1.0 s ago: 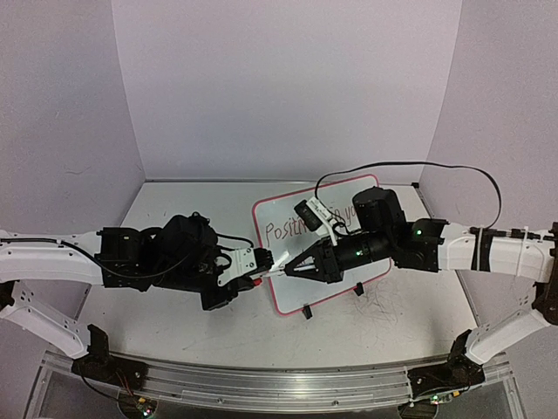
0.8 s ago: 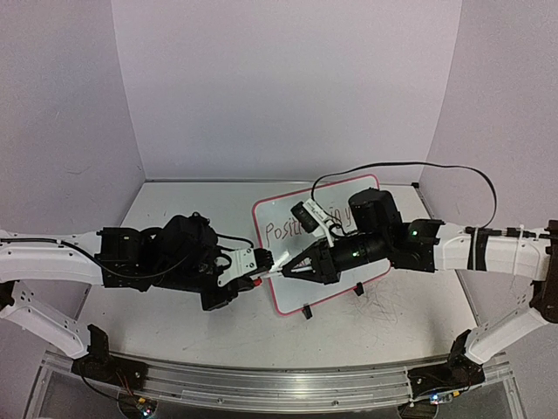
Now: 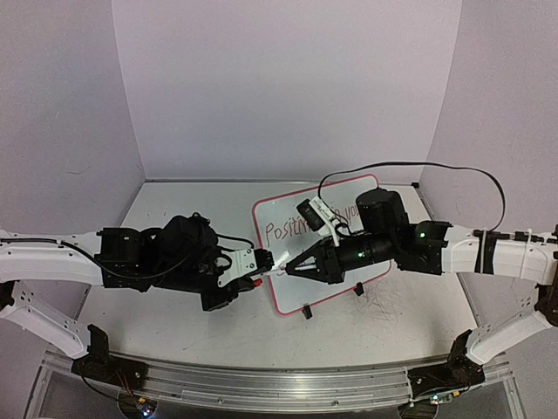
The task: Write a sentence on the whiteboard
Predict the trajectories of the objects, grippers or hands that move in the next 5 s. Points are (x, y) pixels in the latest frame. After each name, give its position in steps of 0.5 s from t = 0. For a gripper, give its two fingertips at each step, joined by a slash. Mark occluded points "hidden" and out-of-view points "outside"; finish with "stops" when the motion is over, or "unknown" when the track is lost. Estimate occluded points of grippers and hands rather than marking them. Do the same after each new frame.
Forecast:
white marker pen: (290, 271) (289, 273) (287, 276) (288, 277) (289, 277) (289, 278) (288, 279) (281, 280) (268, 282) (255, 284) (242, 287)
robot's left gripper: (250, 284)/(251, 288) (250, 284)/(251, 288) (250, 284)/(251, 288) (251, 286)/(252, 290) (250, 286)/(251, 290) (250, 286)/(251, 290) (250, 287)/(251, 291) (249, 288)/(250, 292) (250, 291)/(251, 295) (239, 295)/(240, 299) (224, 291)/(225, 295)
robot's right gripper: (288, 270)/(288, 269) (287, 272)/(288, 271) (285, 276)/(286, 275) (280, 284)/(281, 283) (290, 274)/(291, 272) (288, 278)/(289, 277) (287, 280)/(288, 279) (286, 282)/(287, 280) (276, 286)/(277, 284) (259, 292)/(260, 291) (241, 290)/(242, 290)

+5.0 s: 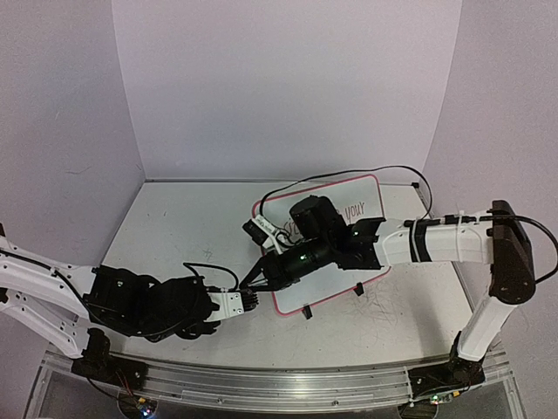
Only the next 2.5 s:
white marker pen: (241, 287) (254, 274) (215, 225) (222, 250) (230, 275) (234, 288)
red marker cap: hidden hidden (215, 251) (220, 272) (226, 293) (228, 305)
robot's left gripper: (224, 291)/(225, 295) (243, 275)/(244, 279) (212, 257)/(215, 258) (218, 301)/(221, 300) (221, 305)/(233, 305) (170, 186)/(201, 178)
robot's right gripper: (241, 290)/(242, 290) (265, 251)/(278, 248) (393, 150)/(410, 158) (371, 179)/(395, 181) (371, 180)/(396, 182) (390, 139)/(423, 149)

